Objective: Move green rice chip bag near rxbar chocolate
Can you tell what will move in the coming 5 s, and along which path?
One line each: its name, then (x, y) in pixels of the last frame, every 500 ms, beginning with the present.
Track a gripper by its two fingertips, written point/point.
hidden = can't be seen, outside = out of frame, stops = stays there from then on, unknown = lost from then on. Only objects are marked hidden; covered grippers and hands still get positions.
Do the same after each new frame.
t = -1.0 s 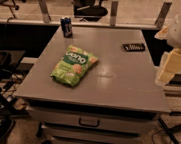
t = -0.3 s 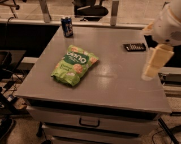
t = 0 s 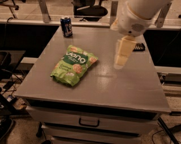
green rice chip bag: (73, 66) (73, 66) (73, 66) (73, 66) (73, 66) (74, 65) (76, 62) (81, 51) (86, 37) (94, 36) (103, 39)
robot gripper: (118, 68)/(112, 29) (98, 65)/(89, 31) (86, 69)/(73, 38) (81, 73)/(65, 45) (77, 76)/(61, 51) (75, 76)/(60, 57) (75, 71)/(69, 62) (79, 58)/(74, 52) (84, 45)/(79, 40) (90, 43)/(87, 38) (99, 45)/(96, 39)

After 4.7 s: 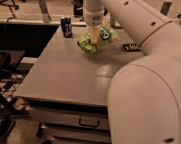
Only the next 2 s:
green rice chip bag: (98, 37) (106, 40) (110, 40) (111, 41) (110, 42)
robot gripper: (94, 44)/(90, 38) (101, 45)/(99, 40) (105, 46)/(104, 40) (106, 47)/(105, 38) (106, 50)/(105, 32)

